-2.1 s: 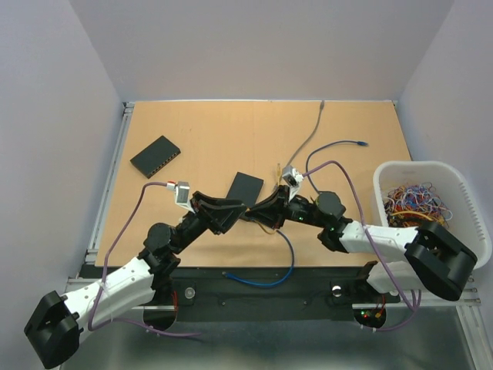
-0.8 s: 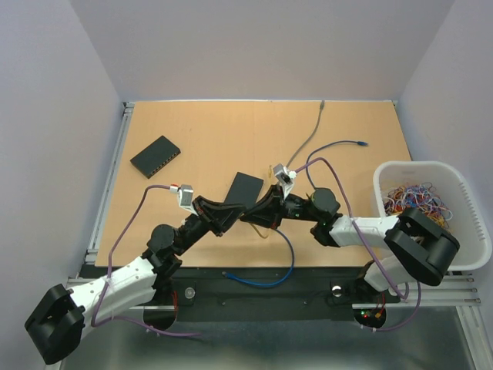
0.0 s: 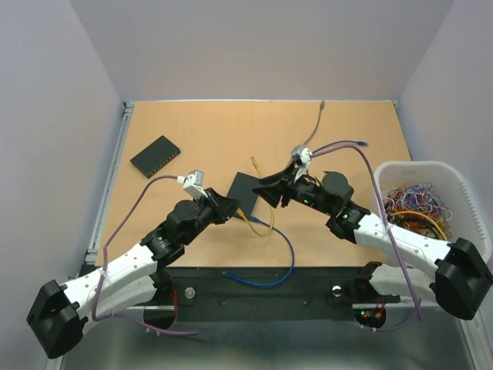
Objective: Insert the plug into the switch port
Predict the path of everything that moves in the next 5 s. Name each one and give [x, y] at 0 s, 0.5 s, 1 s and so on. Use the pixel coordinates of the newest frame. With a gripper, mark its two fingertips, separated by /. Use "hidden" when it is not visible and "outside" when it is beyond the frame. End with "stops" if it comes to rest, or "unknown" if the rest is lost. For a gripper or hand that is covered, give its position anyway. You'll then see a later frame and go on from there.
yellow ethernet cable: [272, 212] [275, 213] [278, 214] [278, 214] [281, 209] [309, 214] [316, 216] [315, 219] stops
bright blue ethernet cable: [291, 269] [291, 269] [291, 269] [291, 269] [291, 269] [291, 269] [291, 269] [291, 270] [289, 271] [282, 272] [279, 274]
robot's left gripper: [238, 201]/[239, 200] [239, 203]/[240, 203] [240, 202]/[241, 202] [240, 202]/[241, 201] [235, 202]/[246, 199] [220, 197]/[232, 193] [220, 195]/[232, 191] [227, 196]/[236, 193] [229, 193]/[238, 191] stops
robot's right gripper: [252, 190]/[257, 183] [242, 209]/[248, 201] [239, 216]/[243, 209] [239, 217]/[240, 214] [243, 210]/[245, 208] [269, 209]/[271, 207] [267, 218]/[268, 216] [261, 218]/[263, 217] [257, 218]/[259, 217] stops

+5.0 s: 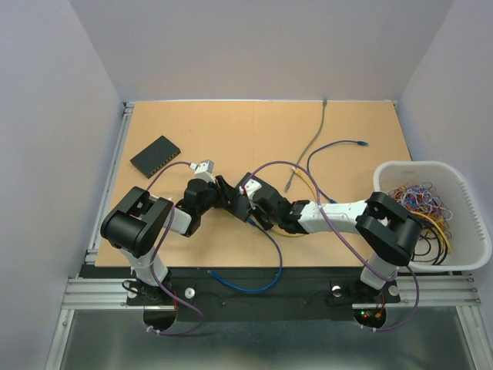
black network switch: [246, 197] [246, 198] [246, 202] [245, 203] [244, 203] [238, 201] [233, 200] stops
robot's left gripper: [231, 192]/[239, 191] [232, 193]/[240, 192] [230, 199]/[239, 198] [230, 200]/[239, 199] [229, 199]/[238, 198] [226, 198]/[236, 196] [213, 202]/[230, 198] [215, 194]/[232, 191] [225, 178]/[240, 177] [278, 182]/[291, 185] [281, 186]/[294, 190]
robot's right gripper: [256, 220]/[257, 219] [256, 220]/[257, 218] [256, 223]/[257, 221] [254, 225]/[256, 223] [253, 223]/[254, 222] [251, 220]/[252, 219] [241, 215]/[244, 212] [237, 206]/[251, 195] [275, 180]/[296, 176] [298, 178]/[318, 179] [303, 179]/[322, 181]

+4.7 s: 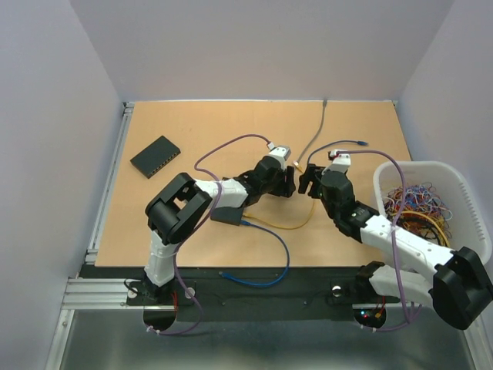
grey ethernet cable: [309, 146] [309, 146] [310, 146] [287, 145] [279, 155] [278, 158] [292, 163] [299, 164] [298, 165] stops
robot's left gripper: [282, 184]/[295, 188] [283, 185]/[295, 189] [287, 187]/[287, 187] [269, 175]/[269, 175] [258, 188]/[258, 188] [264, 193]/[264, 193] [258, 194]/[278, 204] [254, 198]/[263, 207] [268, 208]/[274, 216] [273, 204]/[279, 211] [278, 198]/[284, 205]
robot's right gripper: [301, 175]/[320, 177] [304, 179]/[321, 181] [305, 181]/[318, 182] [282, 169]/[297, 171] [268, 168]/[280, 171] [266, 173]/[273, 175] [282, 180]/[282, 180] [292, 170]/[292, 170] [289, 168]/[289, 168] [287, 170]/[287, 170] [287, 173]/[287, 173]

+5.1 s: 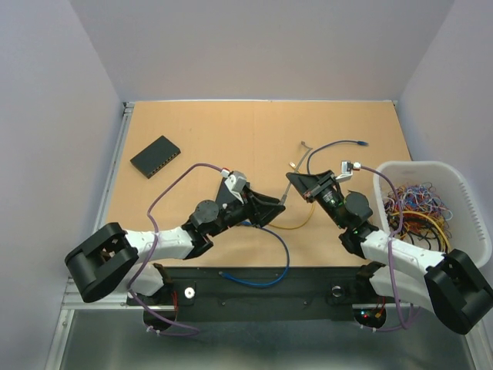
grey ethernet cable: [296, 169] [296, 170] [282, 161] [272, 178] [288, 209] [294, 215] [297, 217] [299, 217] [302, 219] [310, 222] [320, 218]
robot's left gripper: [279, 199]/[285, 206] [281, 204]/[282, 205] [266, 188]/[268, 189] [243, 212]/[245, 214] [247, 240]/[248, 242] [247, 245]/[248, 247] [246, 245]/[247, 247] [245, 243]/[246, 245] [244, 245]/[245, 247] [239, 235]/[248, 246] [236, 210]/[250, 215]
robot's right gripper: [287, 173]/[287, 173] [288, 173]/[288, 173] [268, 180]/[274, 177] [273, 205]/[274, 194] [263, 228]/[257, 216] [254, 240]/[250, 232] [251, 243]/[247, 236] [252, 245]/[249, 240] [249, 245]/[248, 243] [250, 231]/[251, 229] [260, 207]/[262, 206]

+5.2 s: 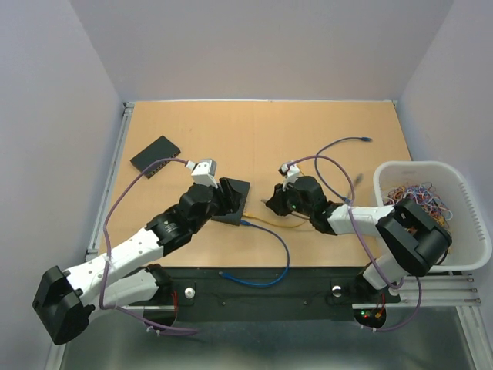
black network switch: [230, 201] [230, 201] [234, 199] [239, 197] [240, 197] [240, 197] [241, 197] stops
grey ethernet cable: [322, 217] [320, 221] [319, 226] [321, 230] [324, 230] [322, 230] [320, 230] stops
robot's left gripper: [226, 194]/[241, 194] [210, 190]/[222, 186] [220, 190]/[232, 187] [230, 184]/[240, 184] [230, 184]/[239, 183] [230, 185]/[239, 185] [231, 185]/[240, 185] stops
robot's right gripper: [266, 203]/[267, 202] [262, 205]/[264, 204] [256, 209]/[257, 208] [256, 212]/[258, 211] [265, 209]/[266, 208] [262, 207]/[263, 206] [258, 208]/[260, 207] stops

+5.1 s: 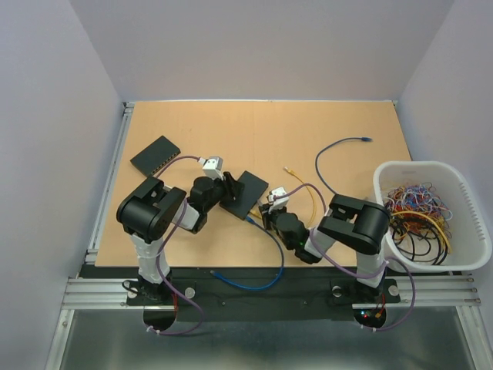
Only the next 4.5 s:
black network switch: [244, 195] [248, 193] [257, 195] [262, 197] [264, 197] [265, 197] [264, 194] [265, 199] stops
yellow ethernet cable: [308, 227] [308, 229] [312, 235] [314, 240] [316, 242] [316, 242] [316, 240] [317, 243] stops
grey ethernet cable: [317, 233] [317, 234] [321, 239] [324, 241] [327, 242] [327, 242] [326, 240] [328, 243] stops
bright blue ethernet cable: [280, 272] [278, 273] [276, 276] [276, 278] [276, 278] [275, 278] [274, 275] [274, 281] stops
robot's left gripper: [235, 183]/[244, 184] [241, 181]/[249, 183] [253, 181]/[260, 184] [259, 183]/[265, 187] [262, 184]/[268, 188] [263, 182]/[269, 187] [262, 179]/[268, 184] [261, 186]/[272, 193] [239, 178]/[252, 180] [219, 187]/[234, 188]
robot's right gripper: [257, 207]/[259, 206] [259, 208]/[261, 207] [267, 210]/[269, 209] [271, 213]/[273, 212] [273, 213]/[275, 212] [273, 211]/[274, 209] [272, 207]/[273, 206] [276, 211]/[279, 210] [273, 202]/[287, 196] [291, 167]/[310, 168]

